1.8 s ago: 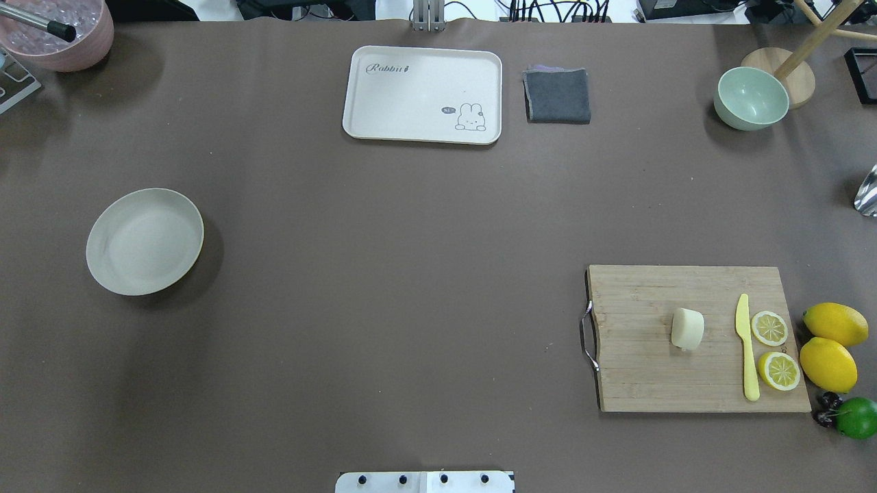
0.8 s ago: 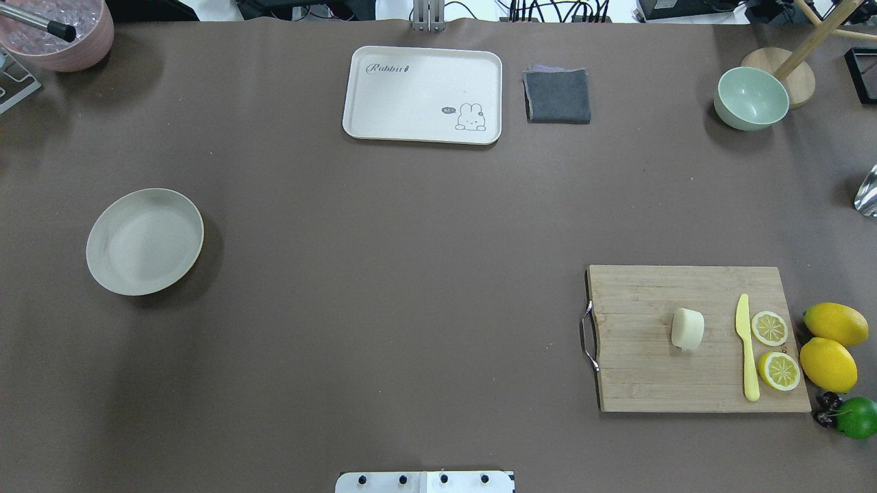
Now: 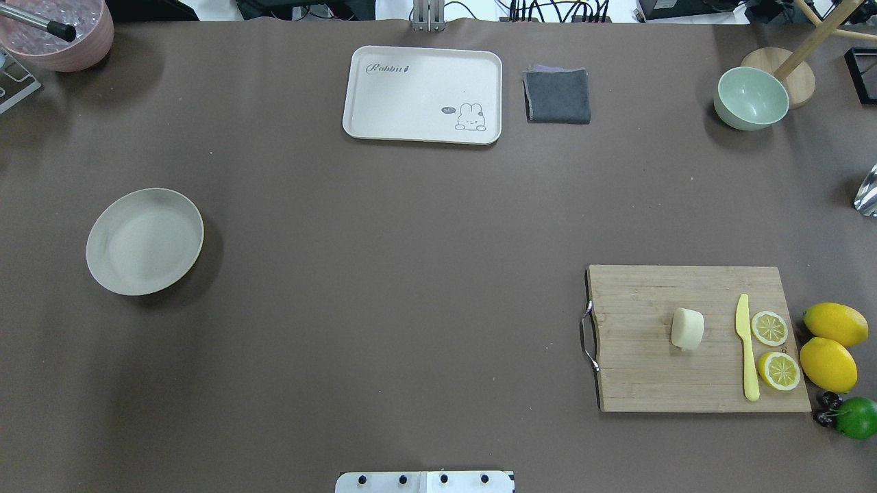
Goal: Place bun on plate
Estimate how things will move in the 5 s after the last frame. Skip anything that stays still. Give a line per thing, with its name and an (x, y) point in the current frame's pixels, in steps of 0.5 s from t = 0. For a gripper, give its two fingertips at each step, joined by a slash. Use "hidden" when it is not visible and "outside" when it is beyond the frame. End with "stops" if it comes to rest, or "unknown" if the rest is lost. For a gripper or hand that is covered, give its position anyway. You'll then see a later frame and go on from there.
round cream plate: (145, 241) (145, 241) (145, 241) (145, 241) (145, 241) (145, 241) (146, 242) (158, 239) (210, 207) (294, 206) (404, 242)
robot's left gripper: outside outside outside outside/(15, 226) (54, 232)/(89, 236) (77, 234)/(110, 238) (95, 241)/(109, 243) (113, 235)/(115, 235) (175, 198)/(176, 197) (290, 212)/(291, 211) (352, 241)/(354, 241)
robot's right gripper: outside outside outside (809, 237)/(857, 231) (786, 237)/(834, 232) stops

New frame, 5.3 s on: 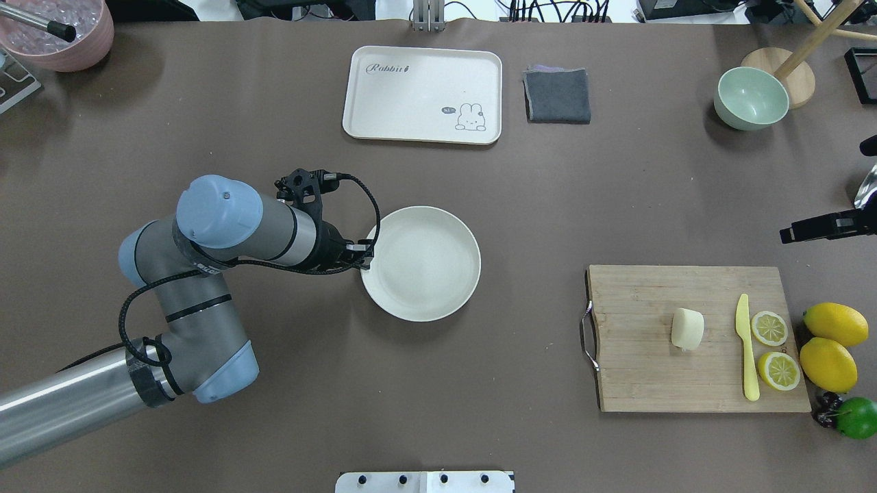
round cream plate: (421, 263) (431, 279) stops
white steamed bun: (688, 329) (688, 329) (688, 329) (688, 329) (688, 329) (688, 329) (688, 329) (688, 329) (686, 328) (634, 311) (527, 288)
robot's left gripper: (368, 261)/(370, 260) (379, 273)/(382, 273) (296, 210)/(338, 204) (106, 135)/(159, 137) outside outside outside outside outside outside outside
robot's right gripper: (784, 236)/(832, 231) (774, 235)/(822, 231) (713, 236)/(761, 238) (665, 256)/(717, 260) (674, 277)/(728, 285) (688, 299)/(743, 308) (665, 316)/(718, 324) (659, 327)/(709, 333) (670, 332)/(685, 333) (625, 314)/(632, 315) (519, 289)/(525, 290)

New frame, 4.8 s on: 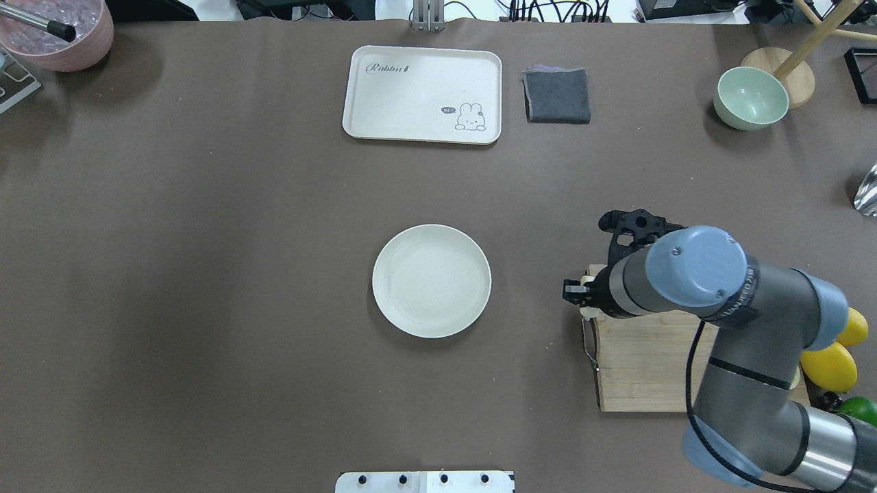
white steamed bun: (592, 297) (456, 278) hidden hidden (426, 283) stops
robot's right gripper: (572, 298)/(578, 299) (461, 283)/(468, 285) (408, 282)/(436, 288) (395, 273)/(446, 284) (423, 229)/(476, 241) (516, 164)/(573, 171) (653, 135)/(712, 133) (847, 163)/outside outside outside outside

